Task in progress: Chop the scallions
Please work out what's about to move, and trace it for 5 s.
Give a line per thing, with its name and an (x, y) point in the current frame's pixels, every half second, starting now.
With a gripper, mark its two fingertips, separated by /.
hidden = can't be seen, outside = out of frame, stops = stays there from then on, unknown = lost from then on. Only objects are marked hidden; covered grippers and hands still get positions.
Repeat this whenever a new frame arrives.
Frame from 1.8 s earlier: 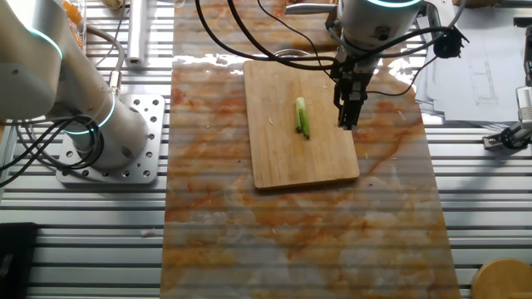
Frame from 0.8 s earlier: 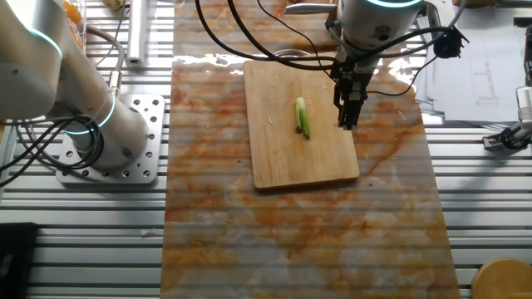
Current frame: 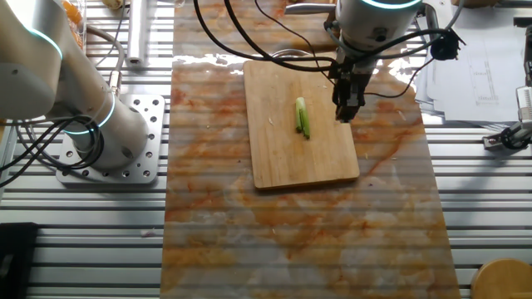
gripper: (341, 88)/(343, 113) (351, 92)/(351, 97) (368, 64)/(368, 64) (378, 43)/(378, 43) (377, 46)/(377, 46) (377, 46)/(377, 46) (375, 37)/(375, 39) (368, 5)/(369, 12) (362, 0)/(362, 7) (359, 3)/(360, 10) (356, 8)/(357, 15)

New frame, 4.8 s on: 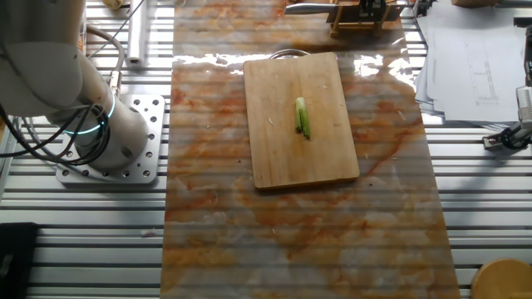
steel cleaver: (349, 12) (349, 12) (349, 12) (349, 12) (349, 12) (350, 12) (351, 11) hidden hidden (342, 32) (339, 42)
gripper: (358, 6)/(358, 12) (355, 11)/(356, 17) (353, 15)/(354, 21) (352, 17)/(354, 23) (352, 18)/(353, 24) (352, 18)/(353, 24) (353, 19)/(353, 20) (359, 0)/(359, 1) (363, 3)/(364, 3) (350, 41)/(350, 42) (347, 49)/(348, 49)

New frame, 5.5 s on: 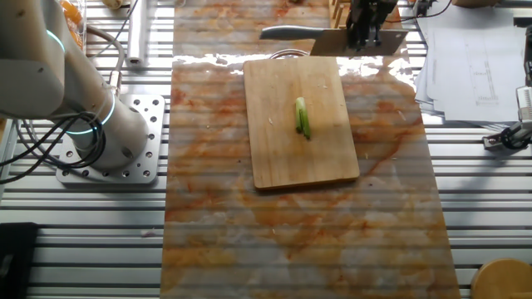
steel cleaver: (339, 40) (337, 41) (323, 65) (317, 77) (299, 86) (296, 87) (292, 88) (291, 90) stops
gripper: (347, 49)/(347, 49) (346, 49)/(346, 49) (335, 70)/(335, 70) (326, 85)/(326, 86) (311, 91)/(311, 91) (307, 93)/(307, 93) (303, 93)/(303, 94) stops

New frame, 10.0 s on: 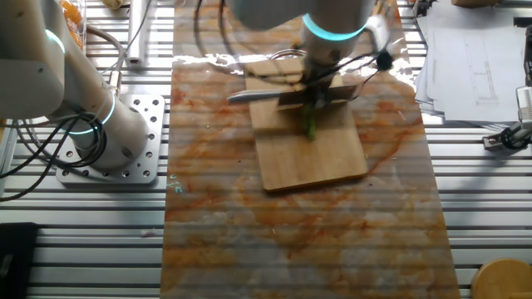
steel cleaver: (298, 96) (309, 89) (302, 84) (303, 86) (305, 89) (307, 91) stops
gripper: (310, 98)/(310, 98) (320, 93)/(320, 93) (316, 88)/(316, 89) (318, 92)/(318, 92) stops

